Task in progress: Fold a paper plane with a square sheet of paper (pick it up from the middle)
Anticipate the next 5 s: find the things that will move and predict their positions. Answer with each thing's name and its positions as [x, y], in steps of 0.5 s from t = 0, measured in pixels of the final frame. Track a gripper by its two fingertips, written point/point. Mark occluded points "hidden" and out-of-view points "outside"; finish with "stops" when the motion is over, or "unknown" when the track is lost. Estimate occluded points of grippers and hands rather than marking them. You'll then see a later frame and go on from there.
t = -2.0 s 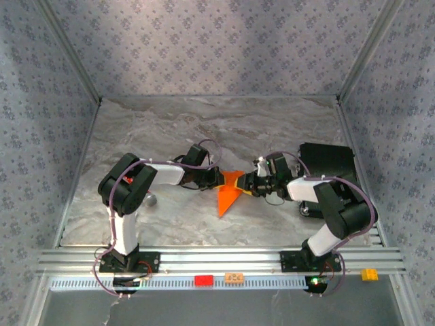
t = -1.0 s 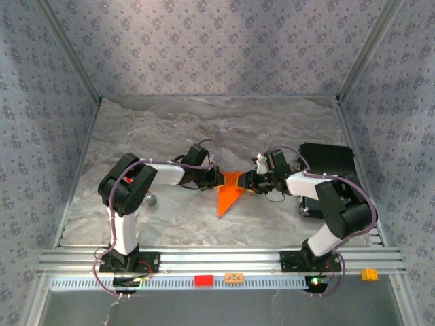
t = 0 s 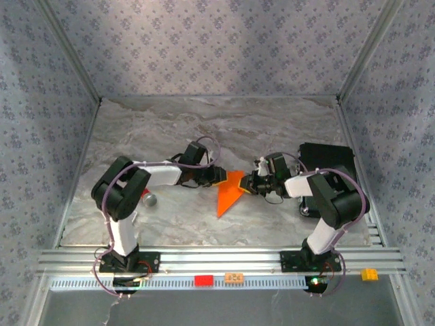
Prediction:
robot's left gripper: [222, 181]/[227, 179] [225, 184]/[230, 184] [222, 200]/[230, 204] [220, 199]/[227, 205] [219, 197]/[225, 201] [220, 197]/[224, 200] [221, 199]/[222, 199] [222, 201]/[222, 201] [225, 201]/[225, 201] [228, 201]/[228, 201] [230, 202]/[230, 202]
robot's right gripper: [238, 185]/[239, 186] [240, 183]/[240, 184] [239, 183]/[240, 183] [239, 182]/[239, 182] [238, 181]/[238, 181] [238, 181]/[238, 181] [238, 180]/[239, 181] [251, 174]/[256, 181] [256, 180]/[262, 186] [252, 185]/[255, 187] [238, 188]/[240, 189]

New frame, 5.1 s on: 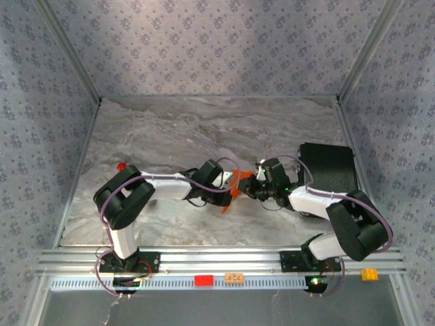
robot's left gripper: [230, 203]/[230, 203] [230, 202]/[230, 202] [229, 202]/[229, 202] [227, 200]/[227, 200] [227, 200]/[227, 200] [227, 200]/[227, 200] [226, 199]/[228, 199] [221, 194]/[226, 193] [225, 197]/[226, 197] [226, 200]/[227, 200] [226, 201]/[226, 201]
robot's right gripper: [237, 187]/[239, 188] [236, 185]/[237, 186] [234, 183]/[235, 184] [232, 182]/[233, 183] [229, 182]/[231, 183] stops

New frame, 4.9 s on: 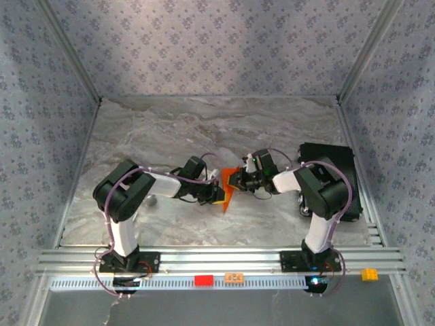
robot's left gripper: [227, 201]/[227, 201] [226, 203]/[227, 203] [226, 205]/[226, 205] [221, 201]/[223, 201] [231, 191]/[231, 191] [230, 198]/[230, 198] [230, 201]/[230, 201] [229, 207]/[229, 207] [229, 211]/[229, 211] [225, 218]/[225, 218] [216, 199]/[216, 199]

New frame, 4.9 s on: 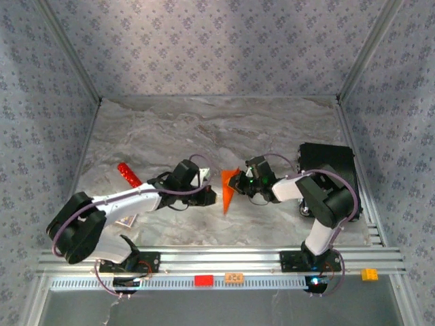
robot's left gripper: [216, 200]/[216, 200] [224, 197]/[224, 197] [224, 200]/[224, 200] [223, 202]/[223, 202] [223, 203]/[223, 203] [223, 203]/[223, 203] [223, 202]/[223, 202] [223, 202]/[223, 202] [223, 202]/[223, 202] [223, 202]/[223, 202] [230, 193]/[230, 193]
robot's right gripper: [229, 184]/[229, 185] [225, 188]/[226, 189] [225, 188]/[226, 188] [234, 181]/[236, 182] [229, 189]/[230, 189] [229, 189]/[229, 189] [235, 182]/[236, 183] [243, 175]/[244, 176] [243, 166]/[244, 166] [234, 185]/[235, 185] [234, 185]/[235, 185]

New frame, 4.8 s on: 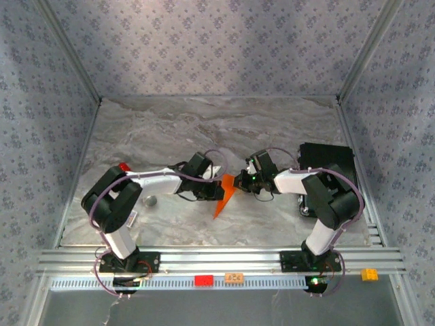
robot's left gripper: [224, 199]/[224, 199] [232, 199]/[232, 199] [228, 206]/[228, 206] [223, 214]/[223, 214] [219, 219]/[220, 219] [214, 221]/[214, 221] [208, 205]/[208, 205] [209, 197]/[209, 197] [211, 199]/[214, 198] [216, 197]/[219, 196] [218, 200]/[221, 199]
robot's right gripper: [234, 185]/[235, 185] [234, 185]/[235, 185] [234, 185]/[235, 185] [234, 185]/[235, 185] [234, 185]/[235, 185] [234, 185]/[235, 185] [234, 185]/[234, 185] [234, 185]/[235, 185] [237, 186]/[239, 187] [236, 195]/[239, 197] [233, 199]/[236, 200]

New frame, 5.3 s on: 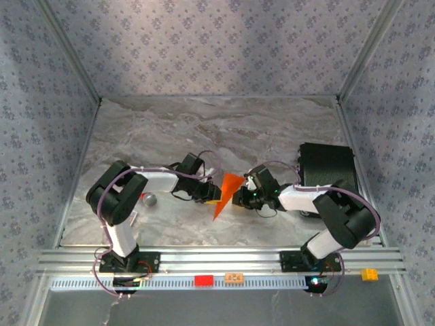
orange folded paper: [228, 192] [228, 192] [215, 180] [206, 175] [204, 178] [202, 181] [202, 181] [203, 181] [207, 180] [213, 179] [212, 180]
robot's left gripper: [218, 201]/[222, 200] [221, 203]/[225, 203] [220, 199]/[220, 199] [199, 187]/[199, 187] [199, 191]/[199, 191] [197, 192]/[199, 192] [197, 193]/[199, 193] [196, 194]/[199, 194] [201, 192]/[206, 192] [205, 191]/[212, 190] [204, 191]/[212, 191]
robot's right gripper: [232, 201]/[235, 202] [232, 201]/[234, 202] [233, 199]/[235, 200] [235, 193]/[237, 193] [235, 192]/[237, 193] [235, 192]/[237, 193] [235, 193]/[237, 194] [234, 193]/[237, 194] [235, 192]/[238, 193] [237, 189]/[240, 191] [239, 189]/[243, 190]

